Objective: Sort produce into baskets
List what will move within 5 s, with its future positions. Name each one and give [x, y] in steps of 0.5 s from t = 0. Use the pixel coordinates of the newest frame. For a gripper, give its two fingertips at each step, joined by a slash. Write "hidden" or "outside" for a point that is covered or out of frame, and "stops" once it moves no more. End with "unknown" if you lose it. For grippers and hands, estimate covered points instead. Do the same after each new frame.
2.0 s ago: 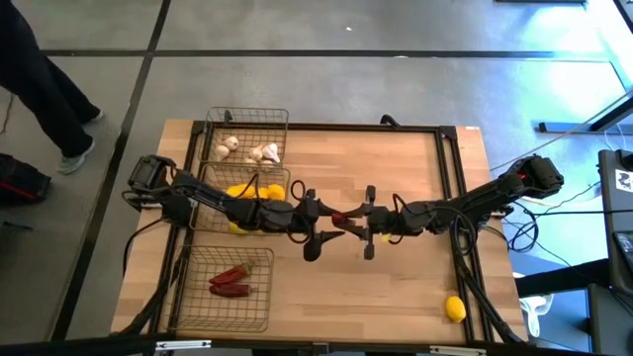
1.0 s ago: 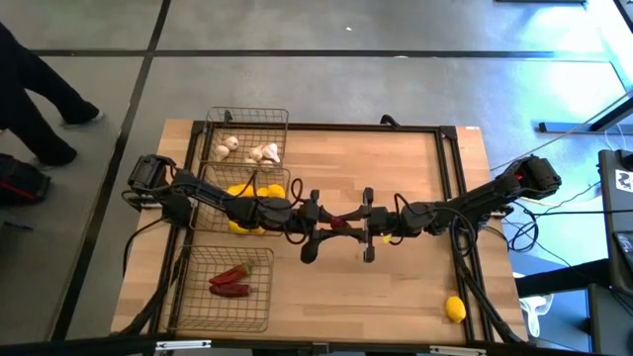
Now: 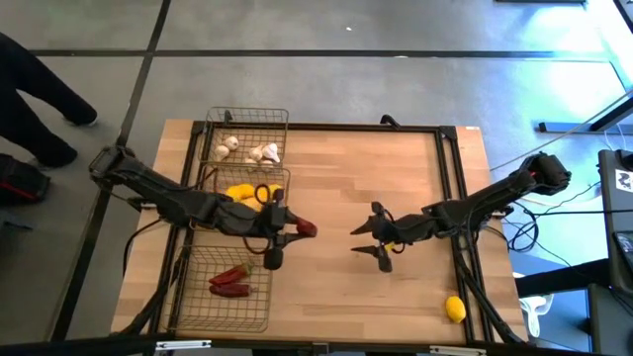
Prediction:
red pepper: [307, 228] [280, 244] [244, 260] [237, 273] [235, 278] [236, 282] [243, 282] [242, 282] [242, 282] hidden [242, 282]
robot's left gripper: [313, 227]/[312, 235] [288, 241]/[287, 251] [244, 261]/[245, 269] [228, 282]/[229, 290] [227, 281]/[228, 289] [230, 280]/[230, 289] [230, 273]/[233, 288] [258, 266]/[259, 283] [279, 248]/[281, 264] [301, 257]/[298, 275] [309, 247]/[307, 264]
robot's right gripper: [352, 248]/[351, 234] [351, 247]/[351, 233] [350, 246]/[350, 232] [350, 244]/[350, 230] [350, 244]/[350, 230] [350, 244]/[350, 230] [350, 244]/[350, 230] [349, 243]/[349, 229] [373, 259]/[372, 244] [395, 278]/[395, 264] [407, 298]/[409, 285]

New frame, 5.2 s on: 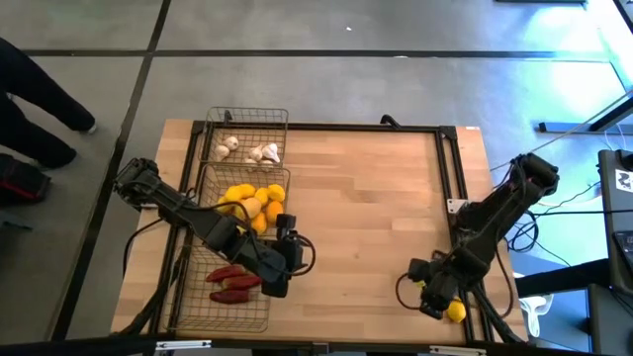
yellow lemon: [455, 309] [455, 309] [455, 311] hidden hidden hidden hidden hidden [335, 237] stops
robot's left gripper: [309, 246]/[307, 263] [304, 244]/[301, 259] [309, 249]/[305, 264] [309, 247]/[305, 263] [309, 248]/[305, 263] [308, 250]/[305, 266] [317, 248]/[315, 264] [329, 241]/[328, 257] [334, 237]/[334, 252] stops
robot's right gripper: [423, 300]/[426, 287] [442, 306]/[449, 294] [450, 317]/[462, 301] [451, 319]/[461, 304] [443, 316]/[447, 306] [392, 280]/[394, 268] [364, 250]/[365, 238] [343, 242]/[344, 230] [335, 244]/[337, 230] stops

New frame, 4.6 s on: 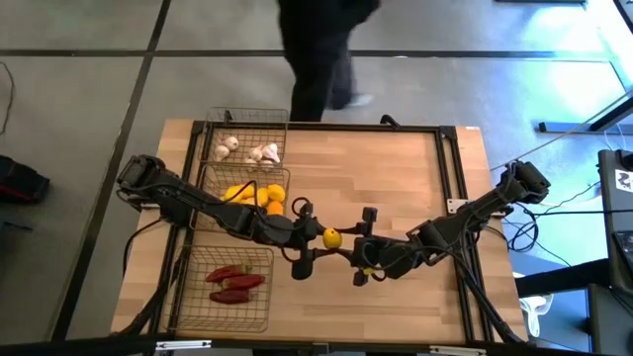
yellow lemon: [331, 239] [332, 238] [320, 228] [283, 203] [263, 198] stops
robot's left gripper: [336, 235]/[336, 251] [337, 237]/[337, 249] [333, 235]/[332, 247] [287, 205]/[290, 216] [261, 193]/[265, 202] [255, 196]/[260, 204] [253, 193]/[260, 204] [261, 187]/[266, 200] [260, 195]/[260, 202] [259, 200]/[259, 203] [251, 202]/[251, 202]
robot's right gripper: [332, 246]/[334, 233] [332, 247]/[334, 233] [345, 251]/[350, 225] [364, 241]/[371, 220] [371, 228]/[380, 212] [371, 229]/[379, 212] [370, 229]/[378, 213] [364, 230]/[371, 213] [339, 222]/[341, 208] [334, 213]/[334, 208] [349, 212]/[349, 210]

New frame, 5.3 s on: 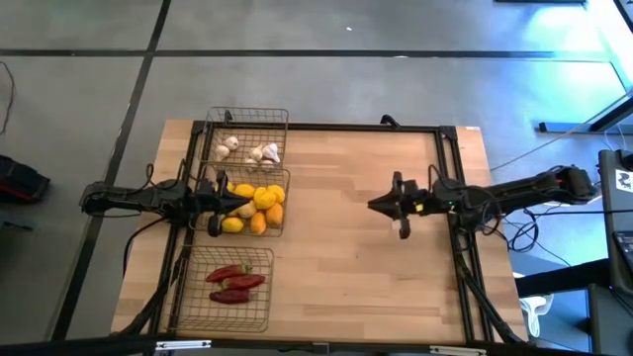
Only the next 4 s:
robot's right gripper: [367, 206]/[366, 203] [385, 205]/[385, 202] [399, 207]/[398, 205] stops

